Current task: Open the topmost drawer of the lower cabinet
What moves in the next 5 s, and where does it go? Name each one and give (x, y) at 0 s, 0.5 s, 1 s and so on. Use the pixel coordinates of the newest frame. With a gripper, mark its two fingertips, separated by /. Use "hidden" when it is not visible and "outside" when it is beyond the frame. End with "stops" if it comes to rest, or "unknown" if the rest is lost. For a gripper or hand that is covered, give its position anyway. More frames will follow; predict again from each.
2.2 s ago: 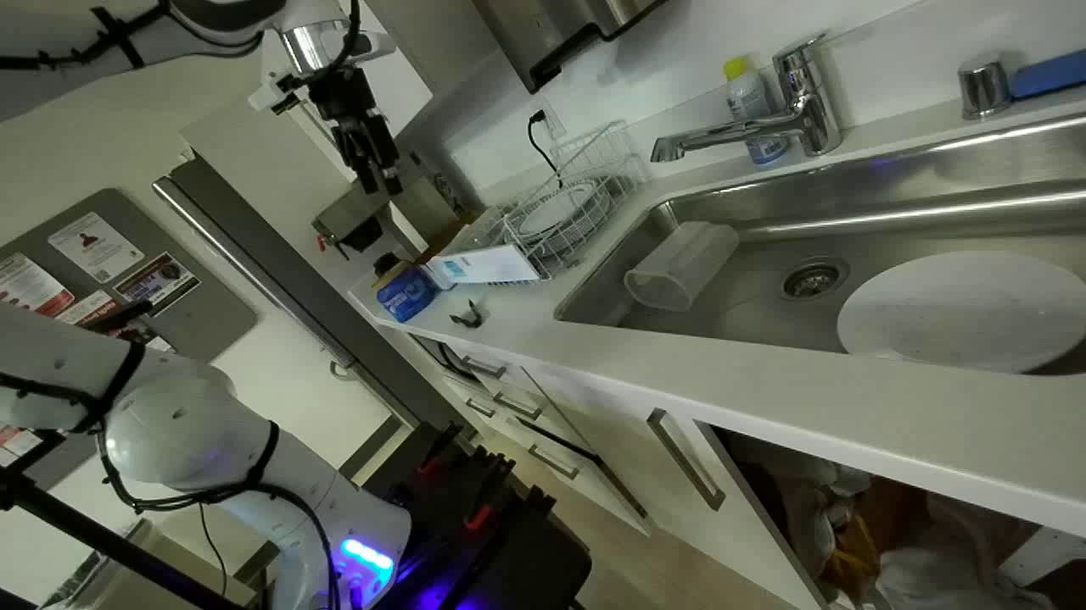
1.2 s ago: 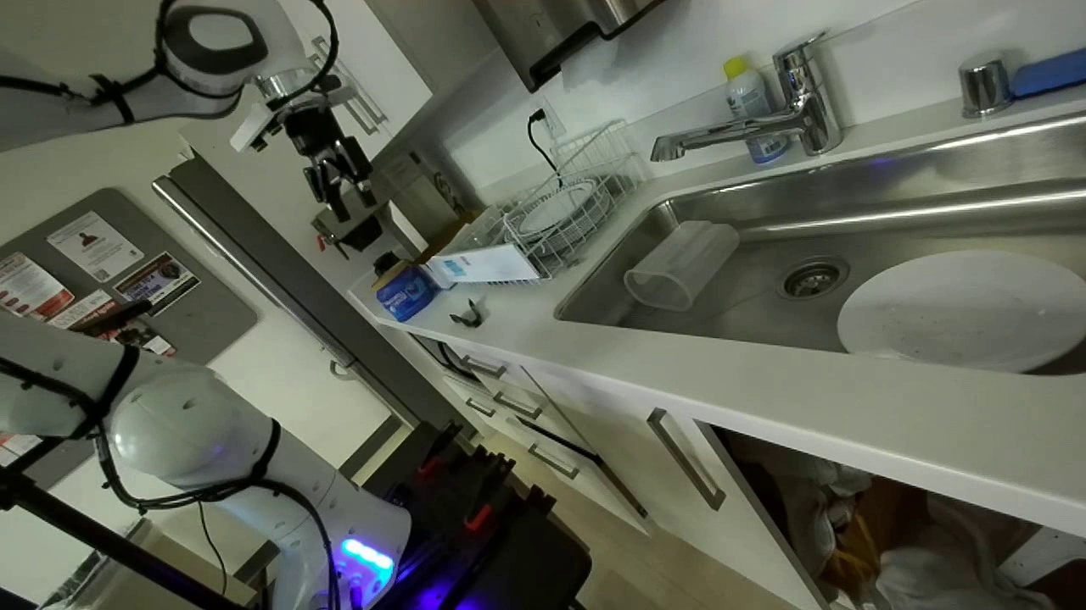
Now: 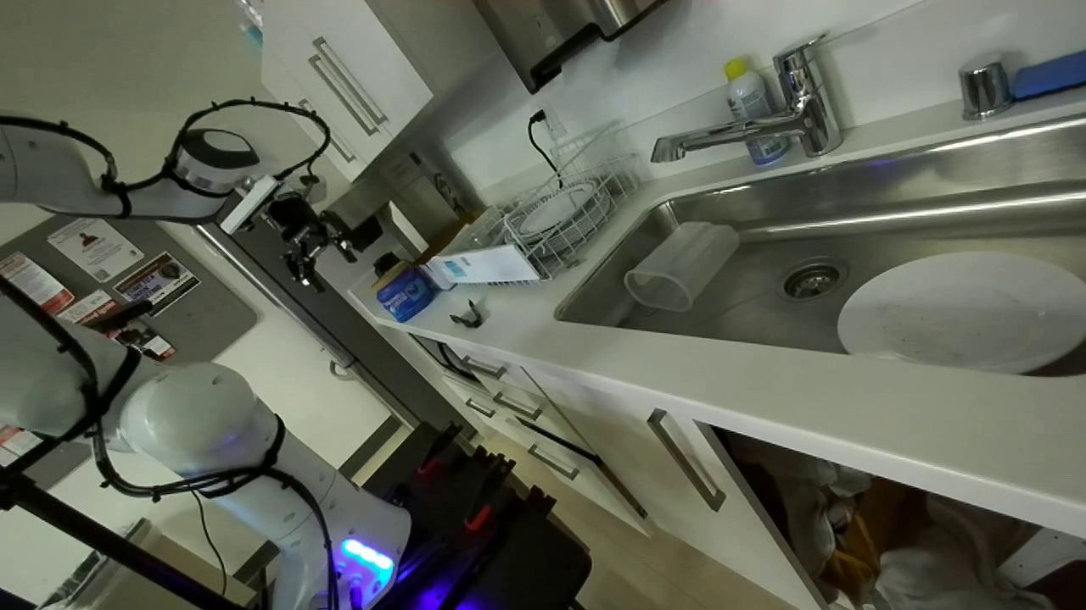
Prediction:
gripper: (353, 262)/(324, 291) (349, 300)/(319, 330) (356, 315)/(329, 345) (366, 320)/(343, 349) (386, 342)/(375, 368) (395, 352)/(387, 376) (395, 360)/(389, 383) (407, 377)/(408, 406) (425, 383)/(429, 416) (429, 385)/(432, 417) (424, 378)/(431, 409)

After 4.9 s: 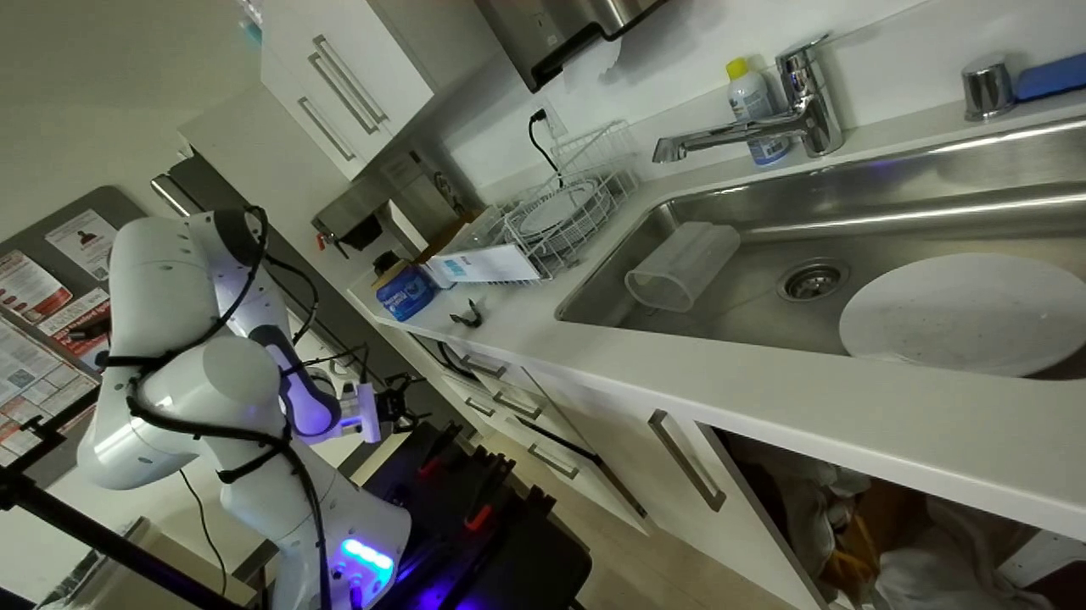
gripper: (426, 381)/(431, 413) (420, 372)/(432, 400) (421, 375)/(433, 403) (421, 357)/(438, 381) (436, 353)/(453, 374) (441, 355)/(458, 376) (449, 353)/(466, 374) (454, 349)/(471, 368) (461, 351)/(476, 367) (470, 356)/(474, 361) (469, 359)/(472, 362)

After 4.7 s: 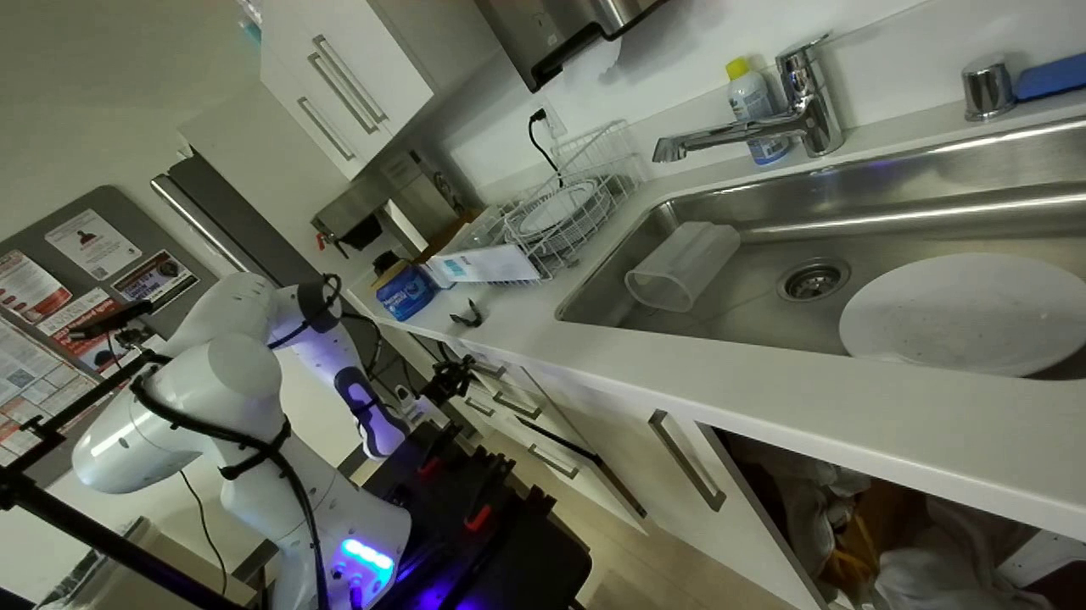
white wooden drawer with metal handle: (490, 368) (483, 374) (470, 385) (461, 393) stops
gripper: (471, 357)/(474, 361) (462, 366)/(465, 370) (438, 392)/(442, 395) (419, 412)/(423, 416) (415, 416)/(420, 420) (398, 418)/(415, 433) (375, 401)/(388, 427) (369, 382)/(372, 413) (371, 388)/(373, 419) (370, 351)/(374, 382) (380, 313)/(376, 346)

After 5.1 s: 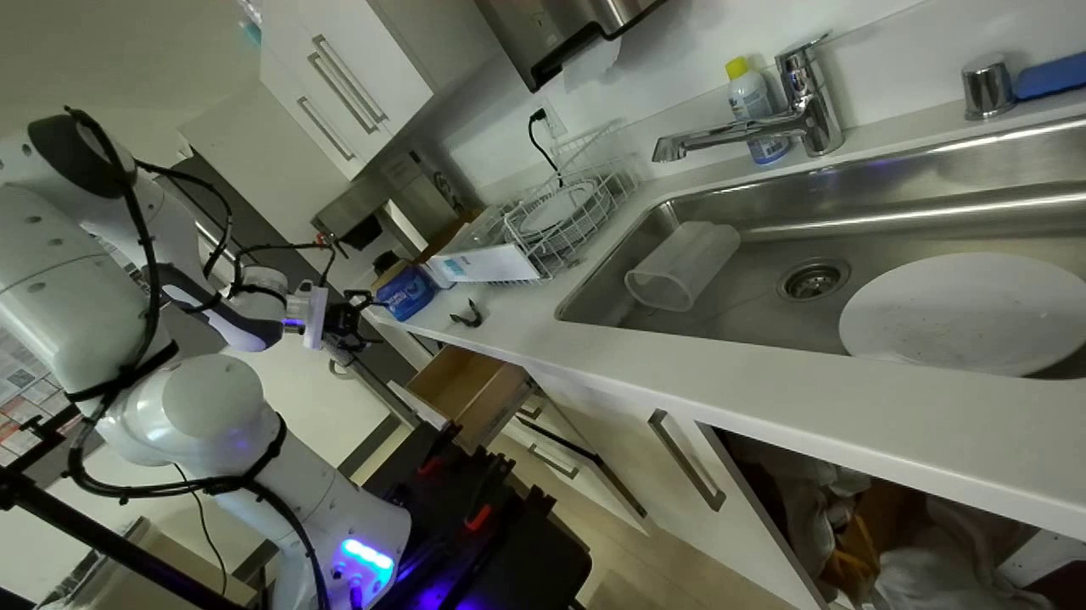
gripper: (386, 307)/(381, 340) (398, 298)/(389, 331) (400, 299)/(390, 332) (423, 293)/(406, 323) (442, 301)/(423, 329) (449, 311)/(429, 338) (457, 309)/(442, 328) (462, 307)/(447, 325) (467, 311)/(456, 323) (465, 317)/(463, 319) (450, 317)/(448, 319)

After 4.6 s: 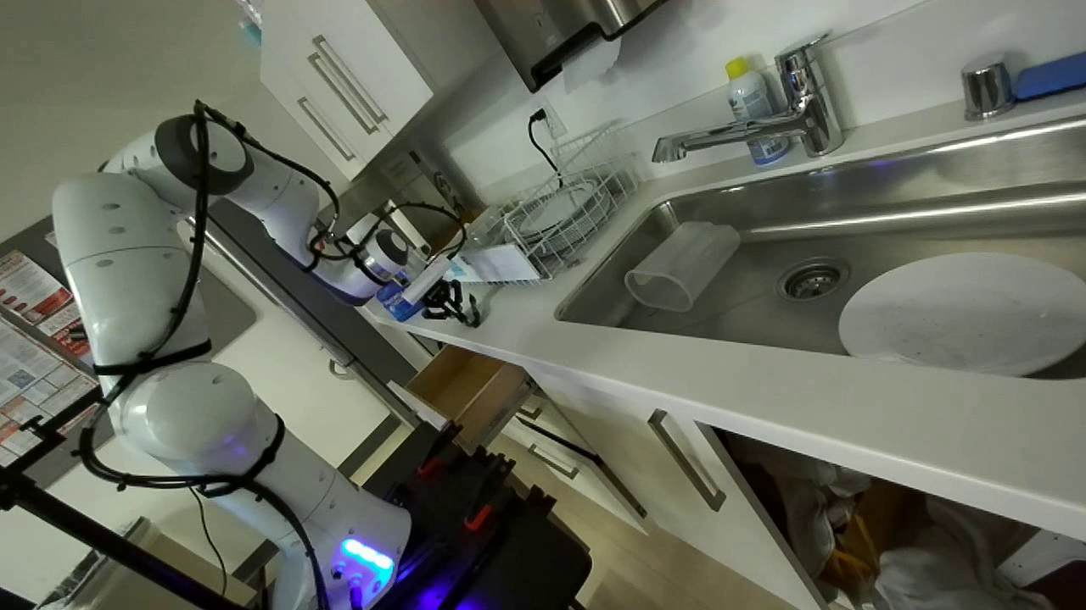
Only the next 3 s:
small black clamp: (470, 315) (447, 328) (424, 341) (435, 352) (449, 371) (461, 387) (465, 392)
gripper: (465, 317)/(463, 319) (441, 318)/(439, 320) (412, 343)/(411, 346) (429, 355)/(427, 357) (443, 373)/(441, 375) (449, 384)/(447, 388) (447, 372)/(433, 389)

